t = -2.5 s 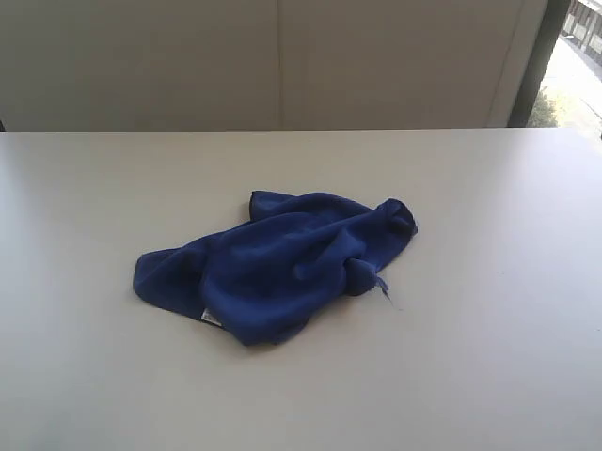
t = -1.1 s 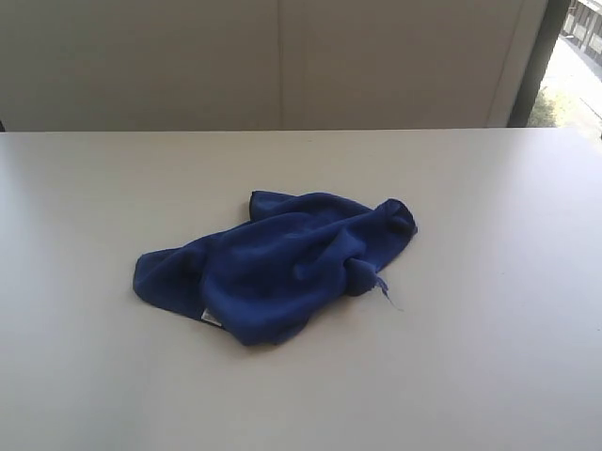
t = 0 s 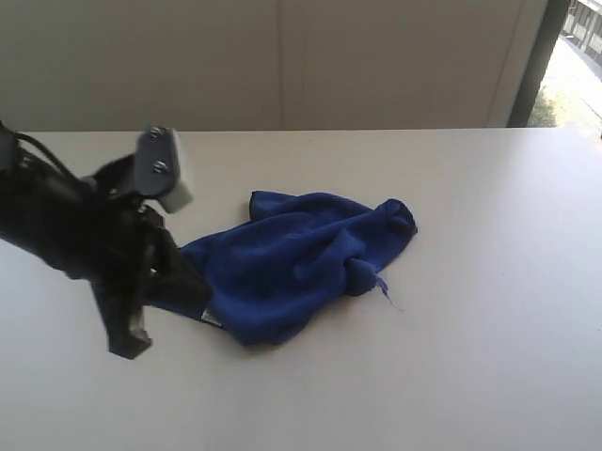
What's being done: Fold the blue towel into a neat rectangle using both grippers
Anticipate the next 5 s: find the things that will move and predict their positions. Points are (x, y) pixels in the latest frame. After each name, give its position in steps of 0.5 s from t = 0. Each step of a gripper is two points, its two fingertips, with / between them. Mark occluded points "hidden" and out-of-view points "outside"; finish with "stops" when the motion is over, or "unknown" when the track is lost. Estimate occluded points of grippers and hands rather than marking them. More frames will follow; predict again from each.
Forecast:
blue towel: (278, 264) (278, 264) (279, 262) (281, 255) (281, 255) (281, 261) (281, 266) (275, 265) (262, 212) (228, 187) (209, 176)
robot's left gripper: (199, 290)/(200, 293) (242, 303)/(244, 347) (259, 305)/(260, 338) (262, 278)/(262, 286) (260, 248)/(266, 282) (260, 280)/(263, 294) (262, 274)/(273, 314) (271, 261)/(272, 266) (209, 7)/(213, 14) outside outside
robot's right gripper: outside outside outside outside outside outside outside outside outside (436, 215)/(488, 206) (345, 237)/(384, 214)

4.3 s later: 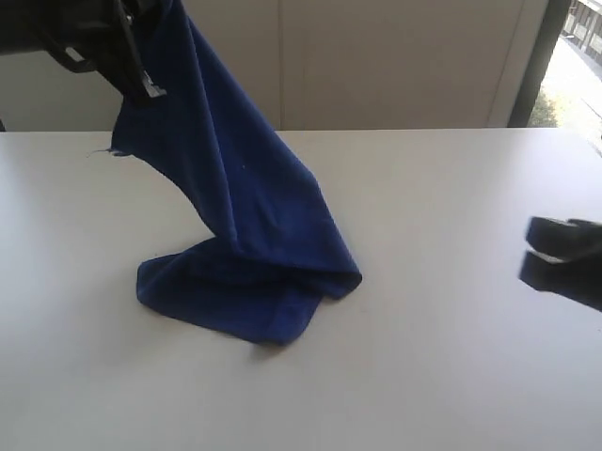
blue towel: (239, 195) (213, 177) (203, 175) (195, 173) (198, 176) (218, 177) (264, 179) (301, 229) (317, 301) (331, 346) (332, 352)
robot's left gripper: outside outside outside outside outside outside outside outside/(7, 105) (138, 277)/(141, 281) outside/(1, 367) (53, 341)/(57, 344)
robot's right gripper: (527, 234)/(564, 235) (385, 228)/(429, 212) (313, 263)/(346, 234) (293, 266)/(319, 232) (309, 272)/(313, 264) (344, 219)/(345, 217) (443, 150)/(444, 148) (491, 173)/(493, 171) (498, 184)/(500, 181) outside (485, 224)/(487, 221)

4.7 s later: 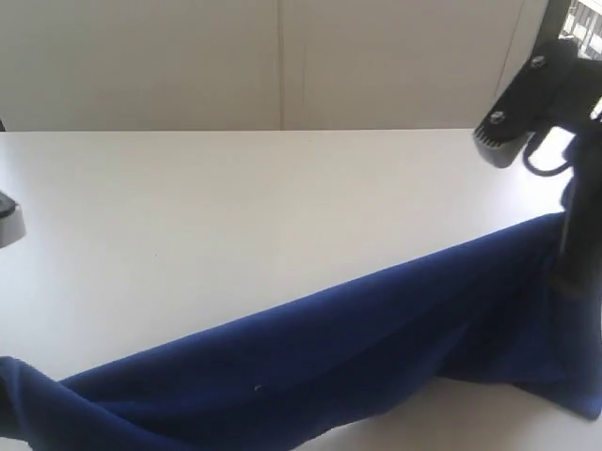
blue towel: (340, 355) (327, 350) (314, 346) (307, 342) (310, 339) (314, 337) (312, 336) (312, 336) (315, 334) (331, 327) (281, 308)
robot's left gripper: outside (79, 325)/(84, 328) (66, 306)/(96, 325) (28, 229)/(75, 259) (65, 294)/(94, 325) (121, 364)/(121, 422) (141, 387)/outside (146, 402)/outside (148, 415)/(148, 440) (135, 339)/(136, 346) (48, 229)/(50, 235)
robot's right gripper: (577, 229)/(579, 226) (451, 219)/(453, 217) (427, 227)/(428, 225) (414, 216)/(415, 214) (414, 216)/(415, 214) (414, 217)/(415, 215) (413, 217)/(415, 215) (409, 216)/(410, 215) (409, 217)/(410, 215) (422, 220)/(423, 218) (406, 239)/(428, 213)

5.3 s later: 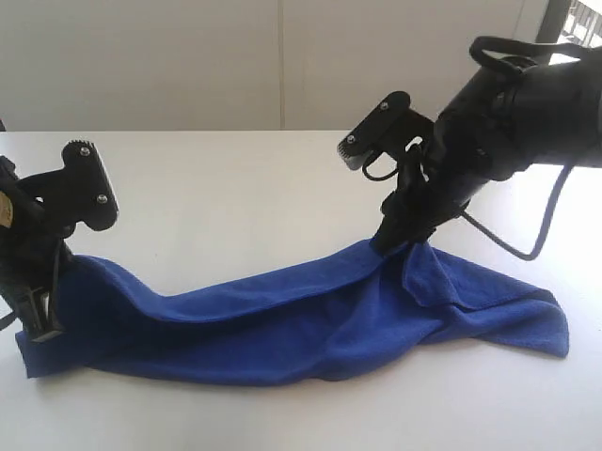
blue towel: (284, 321) (284, 322) (284, 322) (284, 320) (286, 307) (298, 294) (309, 378) (307, 379) (304, 359) (303, 340) (300, 338)
robot's left gripper: (69, 255)/(71, 261) (79, 259)/(81, 264) (79, 259)/(81, 264) (79, 259)/(81, 264) (73, 219)/(75, 224) outside outside outside (51, 250)/(54, 255) (62, 229)/(65, 233) (84, 241)/(87, 245)
robot's right gripper: (397, 234)/(424, 203) (402, 295)/(424, 265) (399, 311)/(417, 287) (409, 296)/(411, 293) (471, 223)/(471, 222) outside outside outside (582, 211)/(583, 211) (528, 201)/(529, 200) (502, 212)/(510, 206)

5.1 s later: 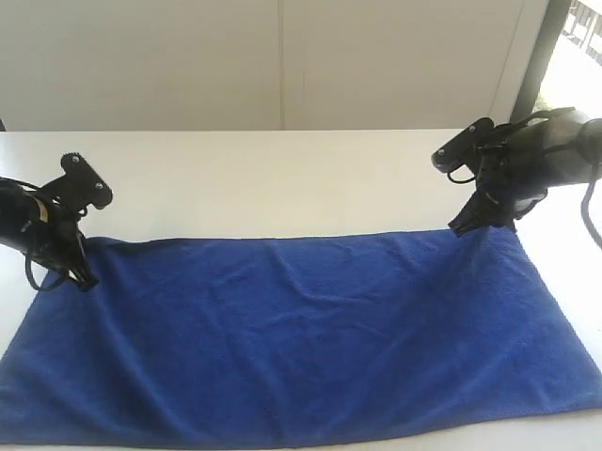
blue towel: (299, 338) (296, 332) (296, 332) (296, 333) (296, 333) (297, 333) (300, 333) (305, 339) (306, 340) (310, 338) (317, 336)
robot's left gripper: (79, 241)/(87, 251) (53, 190)/(84, 222) (44, 185)/(74, 211) (92, 257)/(94, 259) (91, 230)/(93, 232) (90, 224)/(92, 226) (82, 200)/(84, 201) (72, 168)/(74, 170) (77, 168)/(79, 169) outside outside
robot's right gripper: (496, 215)/(516, 202) (512, 186)/(545, 166) (471, 219)/(495, 207) (520, 301)/(520, 301) (542, 384)/(542, 384) (549, 406)/(549, 406) (557, 415)/(557, 415) (595, 432)/(595, 432) (545, 265)/(545, 265) (553, 306)/(553, 306) (570, 296)/(571, 296)

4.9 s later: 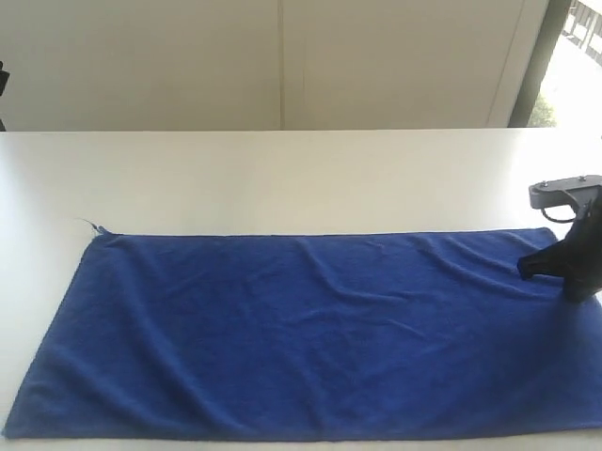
blue towel: (317, 336) (317, 336) (317, 336) (317, 336) (318, 336) (320, 336) (321, 336) (314, 335) (275, 337) (235, 339) (204, 340)
robot's right gripper: (570, 300)/(570, 300) (600, 246)/outside (560, 306)/outside (564, 311)/outside (568, 316)/(598, 314) (576, 315)/(585, 315) (580, 304)/(587, 304) (543, 288)/(549, 287) (418, 244)/(422, 243) (255, 227)/(259, 225) (131, 242)/(136, 239)

